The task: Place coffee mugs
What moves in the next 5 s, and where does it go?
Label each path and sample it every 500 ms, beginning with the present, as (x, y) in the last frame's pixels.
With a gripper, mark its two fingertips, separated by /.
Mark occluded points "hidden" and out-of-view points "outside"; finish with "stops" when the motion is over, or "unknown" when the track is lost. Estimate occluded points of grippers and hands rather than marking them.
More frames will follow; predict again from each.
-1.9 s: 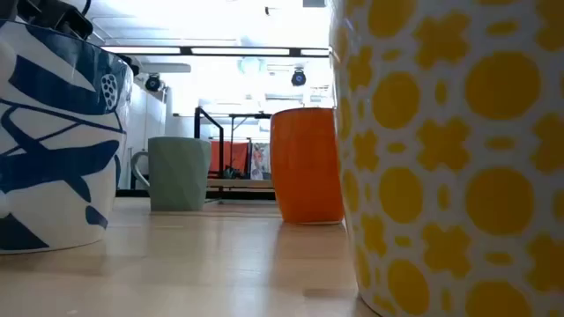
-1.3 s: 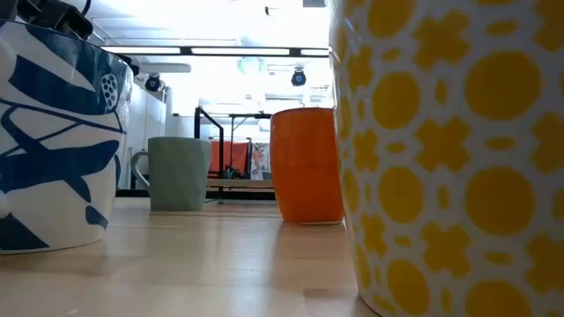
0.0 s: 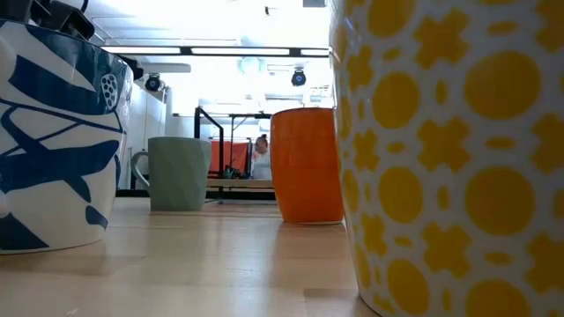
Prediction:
robot's left gripper: (142, 72)/(138, 67) (144, 66)/(140, 58) (152, 72)/(151, 64) (152, 72)/(151, 64) (152, 72)/(151, 64) (152, 75)/(151, 67) (151, 63)/(150, 55) (147, 34)/(145, 28) (147, 49)/(146, 35) (142, 22)/(139, 5) (143, 41)/(140, 24)
robot's right gripper: (461, 91)/(449, 97) (461, 91)/(449, 97) (461, 91)/(449, 97) (461, 91)/(449, 97) (461, 89)/(449, 97) (445, 91)/(438, 102) (437, 46)/(432, 61) (441, 29)/(434, 46) (438, 34)/(433, 54) (450, 9)/(446, 29) (457, 64)/(458, 74)

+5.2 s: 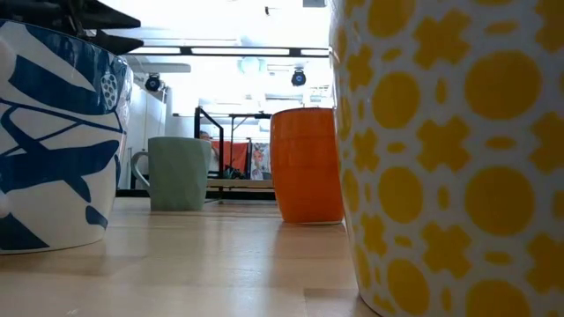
robot's left gripper: (145, 44)/(142, 27) (154, 38)/(152, 22) (157, 43)/(156, 28) (157, 43)/(156, 27) (157, 43)/(156, 27) (157, 43)/(156, 28) (157, 43)/(156, 28) (157, 45)/(156, 31) stops
robot's right gripper: (461, 86)/(462, 91) (444, 130)/(449, 131) (428, 161)/(434, 160) (425, 178)/(432, 175) (426, 180)/(434, 178) (432, 180)/(432, 180) (423, 172)/(423, 172) (342, 73)/(342, 73) (318, 94)/(318, 94) (342, 129)/(342, 129) (346, 144)/(346, 144)

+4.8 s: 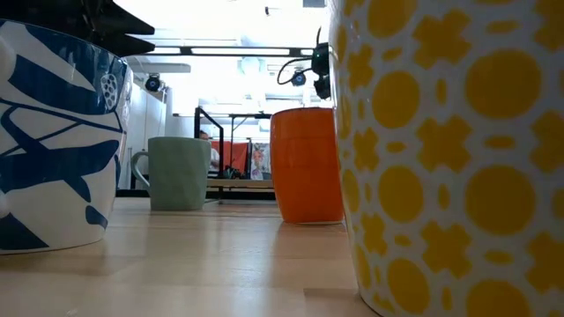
robot's right gripper: (346, 140)/(346, 140) (348, 146)/(348, 146) (343, 142)/(343, 142) (337, 141)/(337, 141) (339, 146)/(339, 146) (336, 149)/(336, 149) (328, 152)/(328, 152) (327, 151)/(327, 151) (325, 157)/(325, 157) stops

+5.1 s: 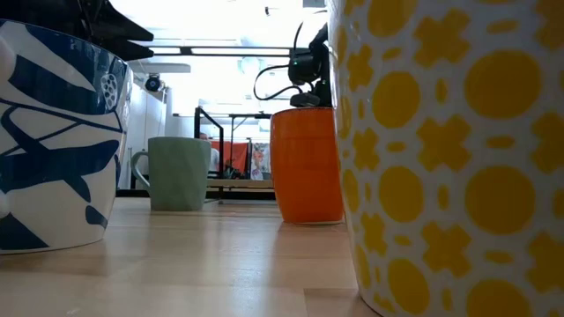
robot's right gripper: (322, 156)/(329, 158) (315, 136)/(323, 138) (307, 131)/(315, 134) (303, 144)/(307, 145) (309, 149)/(314, 149) (320, 151)/(324, 151) (330, 152)/(334, 152) (335, 152)/(339, 152) (341, 152)/(346, 152) (344, 153)/(348, 152) (332, 152)/(336, 152)

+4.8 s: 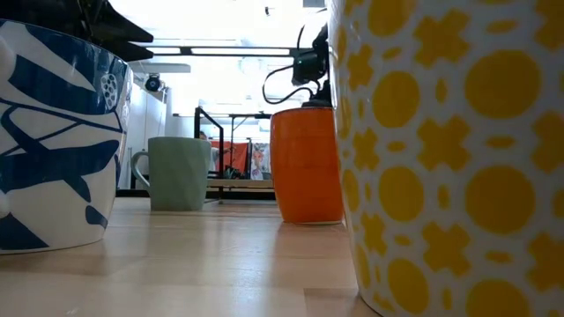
robot's left gripper: (155, 55)/(155, 42) (155, 56)/(154, 43) (155, 56)/(154, 42) (155, 56)/(154, 42) (155, 56)/(155, 42) (155, 57)/(155, 42) (161, 75)/(163, 62) (171, 54)/(172, 40) stops
robot's right gripper: (340, 153)/(344, 152) (322, 150)/(326, 150) (348, 134)/(349, 134) (403, 53)/(403, 55) (451, 75)/(450, 81) (499, 127)/(494, 139) (509, 124)/(500, 136) (491, 123)/(483, 133) (490, 123)/(482, 133) (482, 138)/(472, 144) (497, 162)/(482, 165)

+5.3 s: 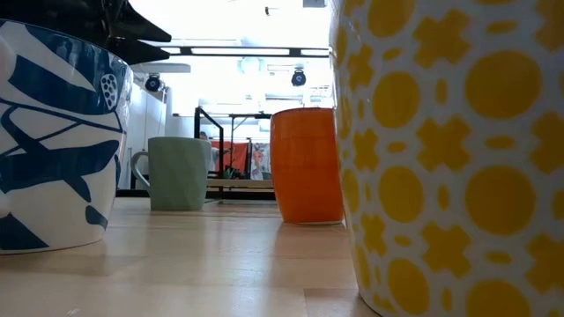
black mug: hidden hidden hidden hidden (303, 30) (294, 39) (291, 59) (289, 94) (290, 125) (292, 137) (294, 150)
robot's left gripper: (171, 54)/(172, 40) (171, 54)/(172, 40) (169, 62)/(170, 49) (169, 62)/(170, 49) (168, 64)/(169, 51) stops
robot's right gripper: (496, 176)/(482, 177) (490, 199)/(486, 199) (442, 147)/(442, 147) (357, 64)/(357, 64) (303, 53)/(303, 53) (302, 57)/(302, 57) (295, 74)/(295, 74) (297, 113)/(297, 113) (298, 144)/(298, 144) (300, 154)/(300, 154) (302, 159)/(302, 159)

